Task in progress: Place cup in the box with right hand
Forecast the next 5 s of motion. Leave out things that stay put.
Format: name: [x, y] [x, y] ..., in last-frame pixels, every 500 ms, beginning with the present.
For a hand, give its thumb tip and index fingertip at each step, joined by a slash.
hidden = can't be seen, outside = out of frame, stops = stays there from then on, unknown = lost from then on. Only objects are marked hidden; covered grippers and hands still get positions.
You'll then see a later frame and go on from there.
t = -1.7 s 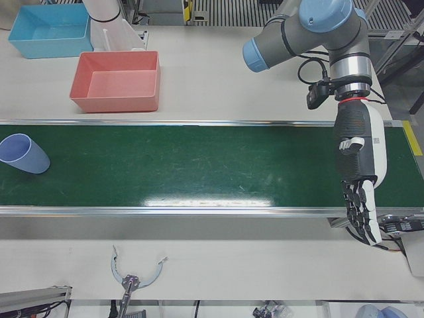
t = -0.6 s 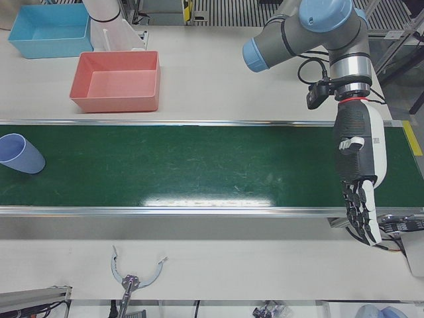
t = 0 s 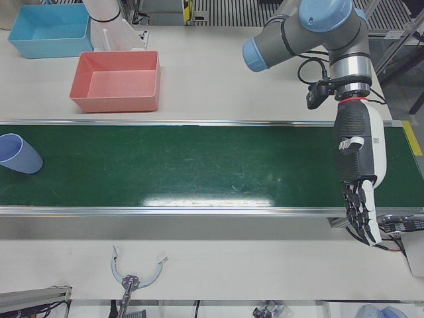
blue plastic cup: [18, 154] [16, 154] [15, 154] [13, 154] [12, 154] [11, 154] [10, 155] [9, 155] stops

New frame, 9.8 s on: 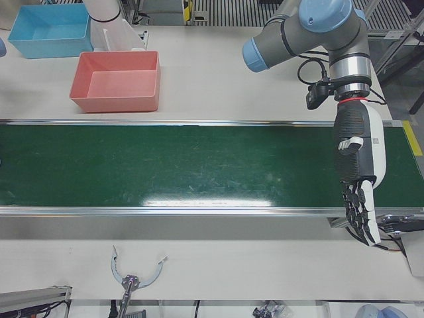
blue plastic cup: hidden hidden hidden hidden hidden hidden hidden [51, 62] [67, 57] [82, 55] [90, 62]
left robot hand: outside outside outside outside outside outside outside [41, 55]/[58, 64] [59, 52]/[76, 60] [76, 52]/[92, 57] [85, 58]/[101, 66]

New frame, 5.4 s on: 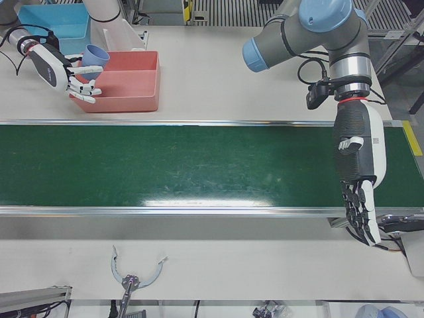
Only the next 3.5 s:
blue plastic cup: [94, 62] [112, 68] [129, 75] [140, 80] [141, 83] [140, 82] stops
left robot hand: [87, 56]/[102, 69] [88, 53]/[99, 68] [89, 51]/[96, 67] [70, 59]/[77, 72] [36, 76]/[48, 79] outside outside outside

